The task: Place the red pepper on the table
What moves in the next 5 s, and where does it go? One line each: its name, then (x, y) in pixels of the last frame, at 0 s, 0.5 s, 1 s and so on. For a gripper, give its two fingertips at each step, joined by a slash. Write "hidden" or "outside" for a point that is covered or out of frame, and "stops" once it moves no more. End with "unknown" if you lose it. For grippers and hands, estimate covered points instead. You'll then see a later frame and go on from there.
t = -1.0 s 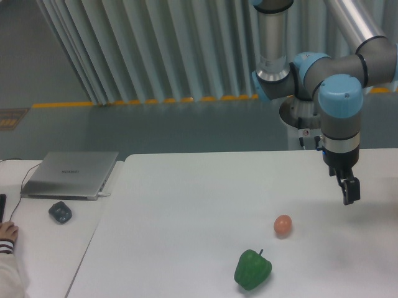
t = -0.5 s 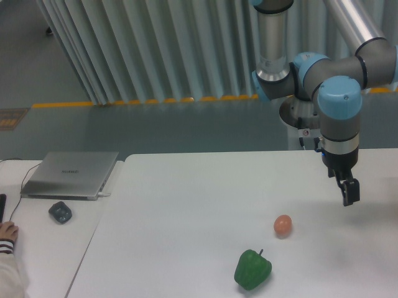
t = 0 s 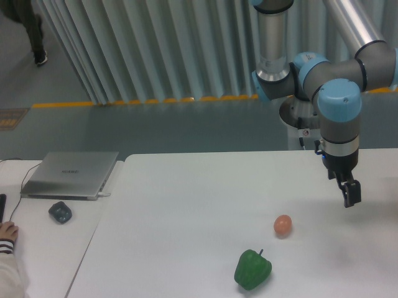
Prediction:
gripper: (348, 203)/(333, 178) (384, 205)/(361, 182) outside outside outside outside outside outside outside outside outside

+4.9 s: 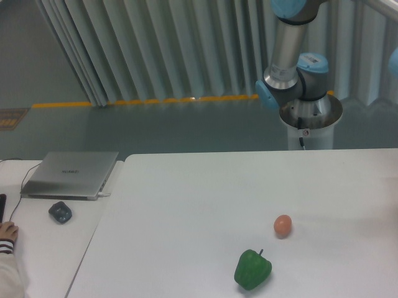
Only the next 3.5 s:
red bell pepper: hidden (364, 215) (339, 232) (333, 234) (340, 240) stops
gripper: outside (367, 217)/(359, 210) (346, 231)/(338, 225) (340, 234)/(331, 227) (351, 239)/(323, 217) (358, 235)/(332, 213) (362, 232)/(342, 206) (363, 230)/(348, 203)

